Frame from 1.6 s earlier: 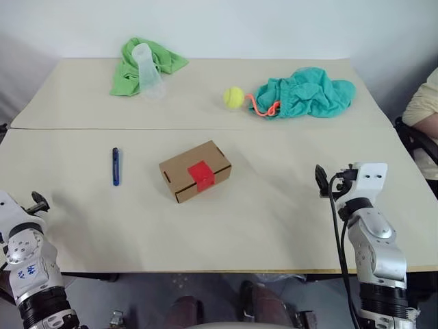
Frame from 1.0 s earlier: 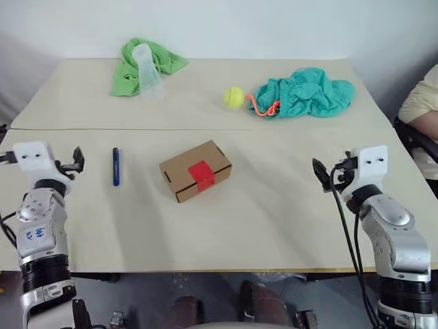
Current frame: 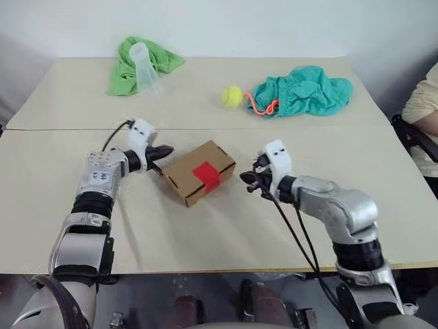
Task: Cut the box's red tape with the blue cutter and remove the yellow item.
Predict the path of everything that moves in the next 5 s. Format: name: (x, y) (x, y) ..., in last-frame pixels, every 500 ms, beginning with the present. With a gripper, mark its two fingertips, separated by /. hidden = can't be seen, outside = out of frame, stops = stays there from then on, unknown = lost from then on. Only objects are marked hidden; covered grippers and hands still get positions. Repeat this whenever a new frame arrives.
cardboard box with red tape: (199, 173) (210, 177) (221, 180) (229, 184) (233, 189) (245, 197) (246, 201) stops
left gripper: (173, 148)/(172, 150) (176, 154)/(174, 156) (178, 159)/(177, 161) (186, 163)/(184, 165) (210, 162)/(208, 165) (217, 173)/(216, 176) (215, 167)/(211, 166) (184, 139)/(165, 128) (136, 134)/(101, 138) (124, 157)/(98, 160) (125, 166)/(105, 168)
right gripper: (240, 175)/(242, 173) (254, 177)/(257, 175) (268, 179)/(271, 177) (276, 185)/(279, 183) (264, 207)/(266, 204) (278, 210)/(280, 207) (285, 212)/(291, 207) (297, 183)/(315, 165) (268, 165)/(282, 140) (261, 169)/(271, 143) (261, 169)/(271, 143)

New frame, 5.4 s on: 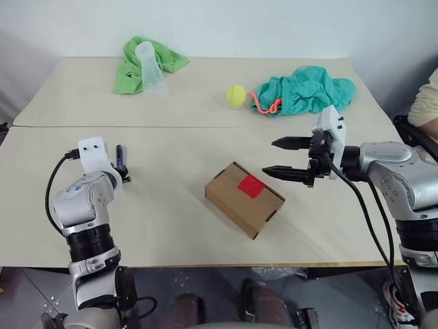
blue cutter: (120, 164) (119, 164) (118, 163) (117, 163) (116, 164) (107, 164) (133, 177) (149, 199) (157, 216) (163, 230) (163, 231)
left gripper: (125, 169)/(111, 171) (123, 170)/(112, 170) (121, 170)/(112, 170) (120, 170)/(112, 169) (118, 170)/(112, 168) (110, 173)/(105, 171) (129, 191)/(126, 186) (140, 210)/(138, 206) (145, 224)/(143, 219) (149, 235)/(148, 230) (149, 236)/(147, 231)
right gripper: (261, 169)/(271, 143) (260, 171)/(270, 145) (259, 174)/(269, 147) (258, 176)/(268, 149) (258, 176)/(268, 149) (259, 175)/(268, 148) (247, 168)/(258, 136) (216, 193)/(223, 166) (195, 211)/(200, 192) (176, 223)/(180, 211) (180, 222)/(185, 212)

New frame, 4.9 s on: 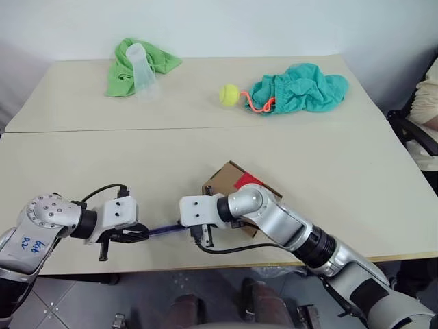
cardboard box with red tape: (242, 198) (251, 195) stops
blue cutter: (163, 230) (162, 233) (161, 233) (161, 233) (162, 227) (169, 195) (175, 163) (188, 151) (195, 146) (194, 143) (211, 117)
left gripper: (149, 236)/(148, 231) (146, 239)/(146, 233) (146, 239)/(145, 233) (145, 239)/(145, 233) (147, 232)/(147, 227) (156, 202)/(154, 196) (165, 171)/(161, 165) (179, 158)/(176, 152) (185, 154)/(182, 147) (183, 152)/(180, 145) (172, 158)/(154, 133)
right gripper: (179, 223)/(183, 212) (186, 219)/(189, 210) (178, 230)/(178, 219) (171, 233)/(171, 223) (172, 228)/(172, 218) (188, 196)/(194, 182) (203, 165)/(215, 146) (202, 151)/(216, 136) (197, 145)/(211, 132) (199, 143)/(207, 134) (218, 118)/(222, 112)

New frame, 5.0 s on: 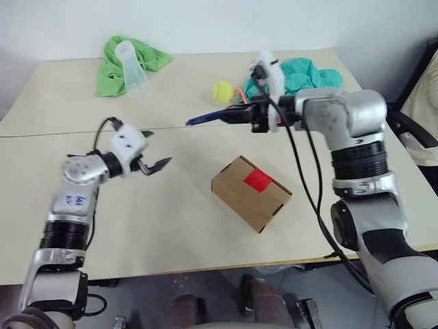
cardboard box with red tape: (251, 195) (251, 195) (251, 195) (255, 194) (259, 194) (262, 194) stops
blue cutter: (211, 117) (242, 115) (273, 114) (280, 132) (283, 145) (286, 154) (290, 160) (289, 153) (289, 160) (290, 164) (292, 166)
left gripper: (172, 158)/(154, 133) (203, 161)/(192, 141) (235, 164)/(229, 149) (245, 173)/(243, 167) (247, 177)/(246, 173) (250, 179)/(249, 176) (250, 179)/(249, 177) stops
right gripper: (218, 118)/(222, 112) (247, 118)/(251, 112) (276, 117)/(281, 112) (284, 135)/(288, 129) (286, 148)/(291, 142) (289, 157)/(294, 151) (293, 162)/(298, 156) (292, 156)/(297, 150) (291, 162)/(296, 156) (292, 166)/(298, 160) (295, 168)/(301, 162)

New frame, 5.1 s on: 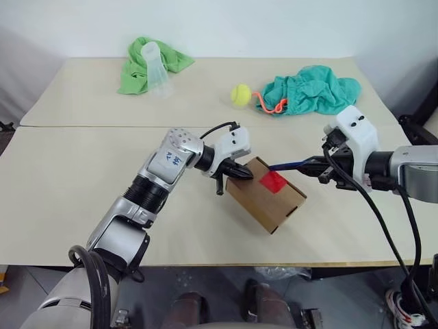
blue cutter: (293, 166) (296, 167) (299, 168) (304, 173) (313, 180) (324, 188) (352, 151) (350, 179) (348, 191) (355, 194) (355, 194)
left gripper: (254, 178)/(253, 175) (256, 179)/(255, 176) (257, 179)/(255, 176) (257, 179)/(256, 177) (258, 180)/(257, 177) (259, 180)/(257, 177) (259, 178)/(258, 175) (259, 176)/(258, 173) (246, 165)/(245, 162) (214, 167)/(213, 164) (231, 193)/(230, 190)
right gripper: (296, 168)/(301, 162) (299, 170)/(305, 164) (304, 171)/(309, 165) (309, 176)/(315, 170) (320, 184)/(326, 176) (333, 195)/(341, 185) (365, 158)/(376, 150) (352, 190)/(361, 187) (350, 199)/(373, 196) (333, 173)/(362, 157) (306, 177)/(314, 173)

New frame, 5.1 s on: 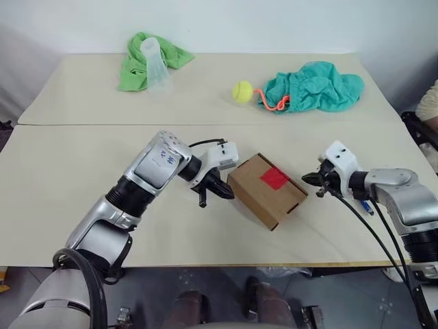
cardboard box with red tape: (267, 192) (268, 191) (257, 191) (256, 192) (257, 195) (257, 195) (258, 195) stops
left gripper: (234, 198)/(233, 195) (240, 187)/(239, 184) (235, 186)/(235, 183) (229, 184)/(228, 181) (228, 178)/(227, 176) (256, 169)/(255, 167) (261, 184)/(261, 182) (257, 188)/(257, 186) (256, 189)/(255, 186) (253, 190)/(252, 187) (250, 190)/(249, 187)
right gripper: (301, 178)/(304, 176) (290, 196)/(292, 193) (280, 197)/(281, 194) (286, 190)/(288, 186) (293, 181)/(301, 175) (281, 178)/(305, 164) (274, 195)/(297, 181) (287, 206)/(311, 192) (291, 220)/(312, 204) (290, 224)/(309, 209) (272, 204)/(287, 198)

